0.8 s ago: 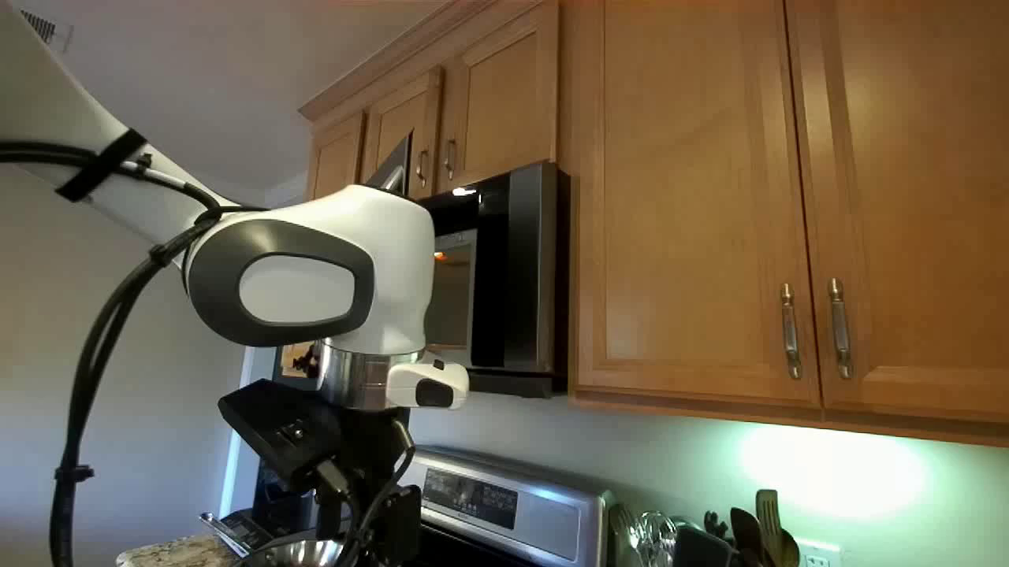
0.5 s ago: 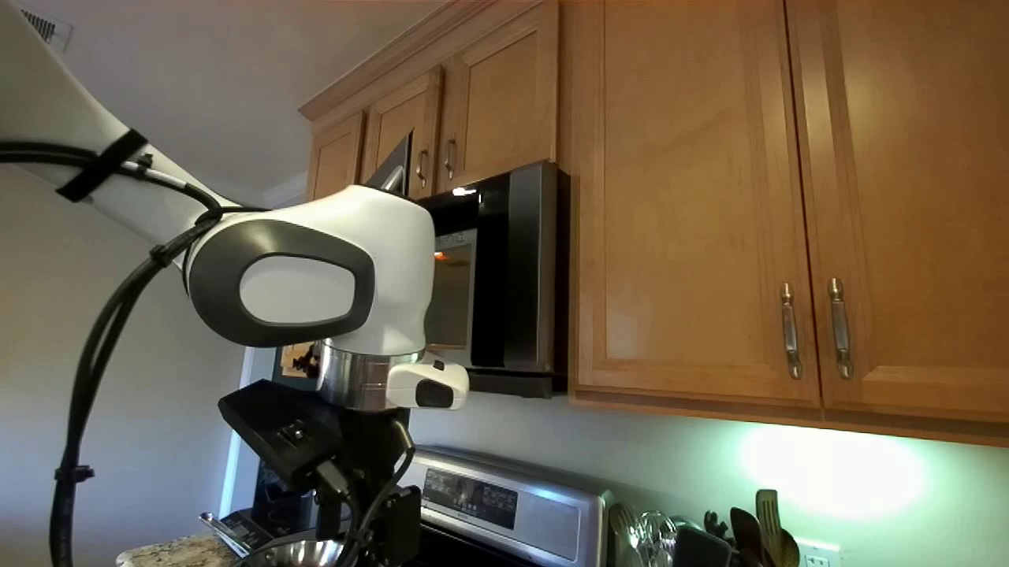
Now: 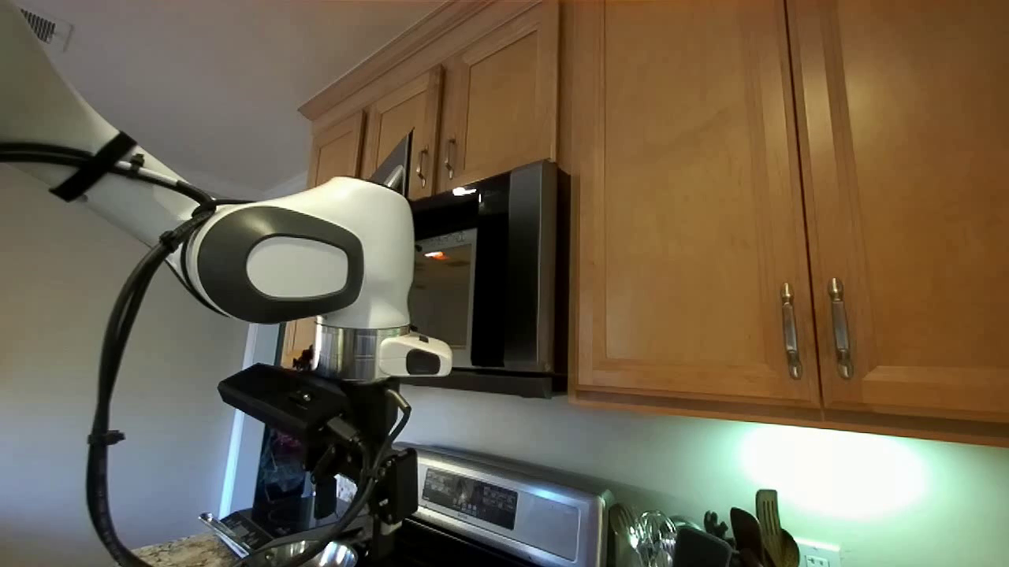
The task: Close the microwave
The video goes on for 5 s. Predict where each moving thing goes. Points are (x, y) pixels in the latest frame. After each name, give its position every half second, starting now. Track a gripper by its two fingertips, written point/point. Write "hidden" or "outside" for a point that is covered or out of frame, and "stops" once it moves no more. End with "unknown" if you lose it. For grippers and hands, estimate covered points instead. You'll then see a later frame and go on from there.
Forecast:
stainless steel microwave door: (363, 271) (363, 271) (363, 271) (363, 271) (365, 271) (381, 273) (398, 276) (411, 279) stops
gripper: (382, 555)/(328, 519) (386, 465)/(344, 460) (366, 400)/(355, 401) (352, 363)/(351, 363) (365, 347)/(364, 348) (405, 352)/(404, 353) (439, 341)/(438, 342) (464, 338)/(463, 338) (477, 358)/(476, 359) (484, 386)/(483, 387) (461, 417)/(460, 417)

